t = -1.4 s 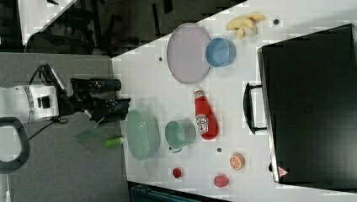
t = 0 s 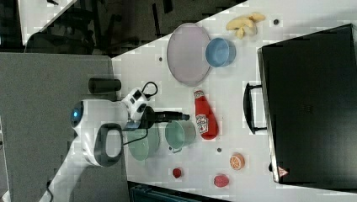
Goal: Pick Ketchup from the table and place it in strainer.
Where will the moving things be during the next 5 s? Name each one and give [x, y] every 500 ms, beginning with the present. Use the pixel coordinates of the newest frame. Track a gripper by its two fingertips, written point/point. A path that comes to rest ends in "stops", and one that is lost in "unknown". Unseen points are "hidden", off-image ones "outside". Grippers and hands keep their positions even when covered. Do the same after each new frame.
red ketchup bottle: [205, 116] [205, 116] [206, 115] [205, 112] [187, 109] [152, 106] [134, 111] [127, 121] [121, 131] [138, 134] [142, 134]
robot gripper: [190, 117]/[182, 115] [201, 118]/[194, 115] [211, 119]/[206, 116] [215, 119]/[209, 116] [196, 116]/[191, 113] [163, 114]/[157, 113] [144, 119]/[138, 118] [137, 129]/[131, 127] [129, 138]/[125, 137] [136, 138]/[131, 138] [133, 129]/[125, 124]

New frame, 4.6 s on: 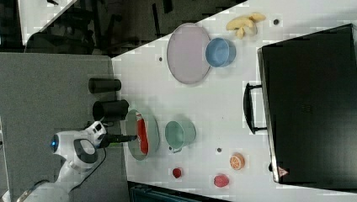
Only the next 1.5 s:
robot gripper: [137, 137]/[132, 138] [131, 126]/[122, 119] [127, 118]/[115, 103] [132, 123]/[114, 99]

